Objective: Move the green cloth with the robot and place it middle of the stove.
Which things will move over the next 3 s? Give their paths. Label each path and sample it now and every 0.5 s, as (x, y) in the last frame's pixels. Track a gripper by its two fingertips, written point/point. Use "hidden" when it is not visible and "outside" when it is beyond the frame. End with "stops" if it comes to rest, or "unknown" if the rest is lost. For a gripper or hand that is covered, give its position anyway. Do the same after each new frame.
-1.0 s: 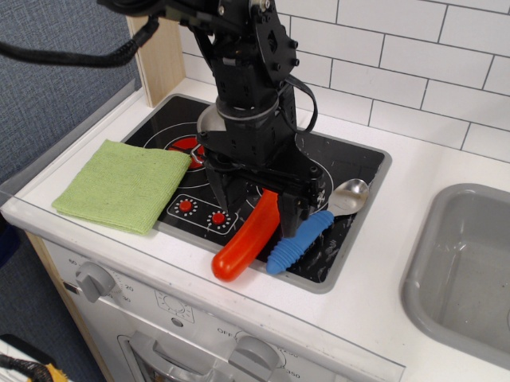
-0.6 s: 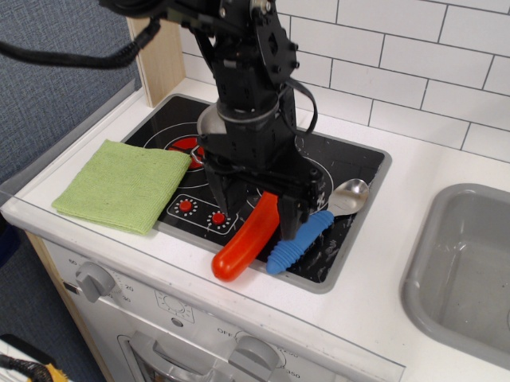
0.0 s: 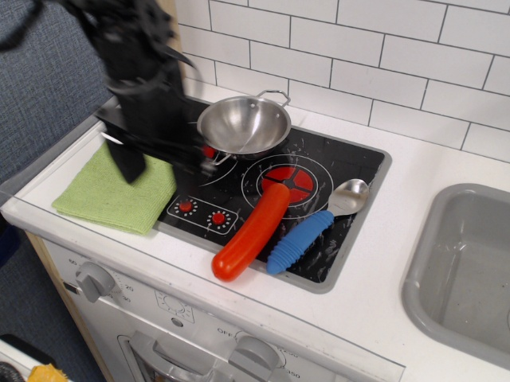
green cloth: (124, 185) (124, 185) (130, 176) (147, 153) (172, 132) (191, 130) (199, 142)
steel pot with two handles: (244, 127) (244, 127) (246, 127) (250, 127) (265, 127) (282, 131) (295, 135)
black robot gripper: (131, 181)/(188, 197) (107, 170)/(156, 187) (115, 165)/(161, 181) (137, 145)/(180, 159) (167, 125)/(209, 138) (186, 122)/(228, 134) (191, 126)/(235, 138)

